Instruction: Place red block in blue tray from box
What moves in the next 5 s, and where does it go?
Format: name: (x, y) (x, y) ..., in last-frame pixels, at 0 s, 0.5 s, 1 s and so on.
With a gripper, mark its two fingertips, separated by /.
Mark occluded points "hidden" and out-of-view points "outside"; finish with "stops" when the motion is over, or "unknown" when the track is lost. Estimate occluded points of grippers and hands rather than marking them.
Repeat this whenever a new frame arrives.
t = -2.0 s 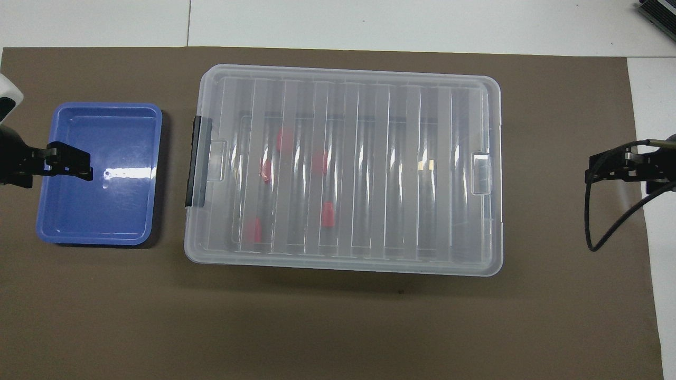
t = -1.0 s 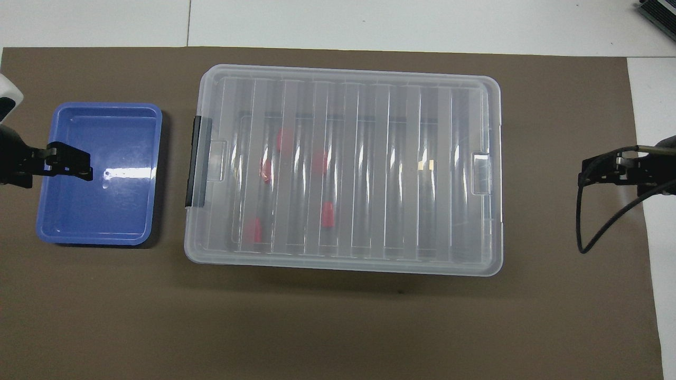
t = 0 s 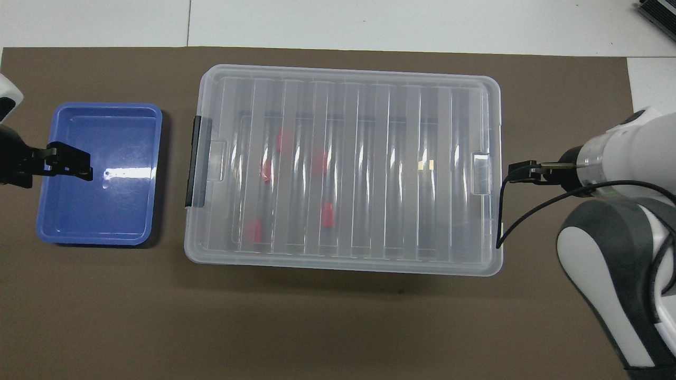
clear plastic box lid: (345, 169) (354, 169) (388, 170) (439, 173) (463, 176) stops
robot's left gripper: (85, 173)/(28, 181) (85, 173)/(28, 181) (85, 173)/(28, 181) (85, 173)/(28, 181) (84, 175)/(26, 182) (80, 178)/(22, 181) (85, 161)/(27, 173) (219, 130)/(176, 159) (264, 124)/(235, 153) (276, 156)/(247, 175) (269, 155)/(242, 168)
robot's right gripper: (547, 177)/(501, 174) (533, 190)/(490, 188) (575, 196)/(531, 192) (625, 200)/(581, 196) (652, 207)/(608, 204) (654, 198)/(609, 195) (656, 184)/(606, 179) (660, 162)/(600, 150) (655, 170)/(597, 153) (646, 185)/(589, 169) (647, 189)/(589, 176)

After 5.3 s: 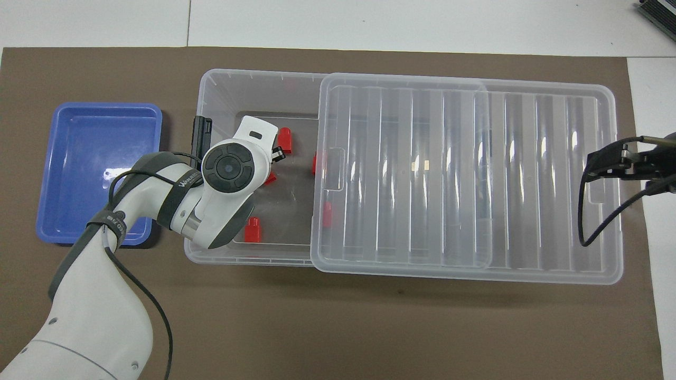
red block: (266, 170) (268, 172) (265, 171) (230, 165) (130, 164) (56, 167) (86, 180) (100, 184) stops
robot's left gripper: (266, 158)/(247, 167) (269, 159)/(251, 167) (263, 159)/(251, 165) (241, 149)/(227, 158) (123, 148)/(103, 151) (70, 156)/(53, 156) (96, 171)/(81, 170) (109, 173)/(95, 172) (122, 173)/(94, 172) (112, 165)/(72, 163) (79, 171)/(33, 169)
robot's right gripper: (647, 186)/(589, 175) (647, 186)/(589, 175) (646, 186)/(589, 176) (646, 186)/(589, 176) (646, 186)/(589, 176) (646, 186)/(589, 176) (646, 186)/(589, 176) (646, 186)/(589, 176) (646, 186)/(588, 176) (646, 187)/(589, 176) (656, 186)/(629, 179)

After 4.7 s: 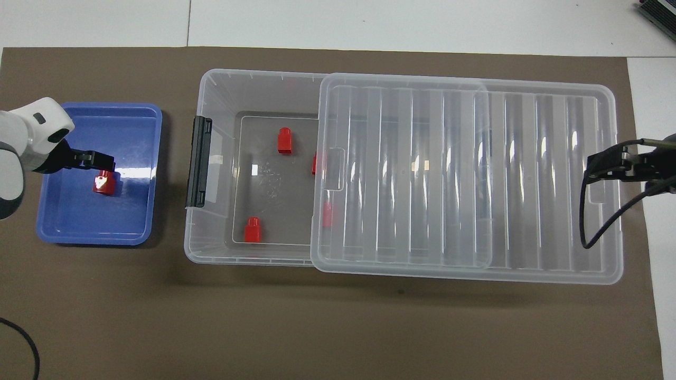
clear plastic box lid: (466, 177) (466, 177) (466, 177) (459, 176) (431, 173) (393, 171) (356, 169) (340, 168) stops
robot's left gripper: (95, 167)/(52, 165) (75, 170)/(26, 170) (96, 166)/(45, 169) (87, 176)/(33, 179) (106, 178)/(53, 179) (104, 177)/(50, 180) (102, 179)/(48, 183) (102, 182)/(48, 189) (92, 183)/(35, 186) stops
robot's right gripper: (653, 184)/(600, 172) (650, 190)/(641, 187) (638, 192)/(637, 191) (625, 193)/(625, 193) (582, 186)/(581, 186) (526, 187)/(525, 187) (498, 191)/(498, 191) (533, 183)/(521, 183) (638, 177)/(585, 170) (664, 176)/(604, 161) (635, 176)/(577, 165)

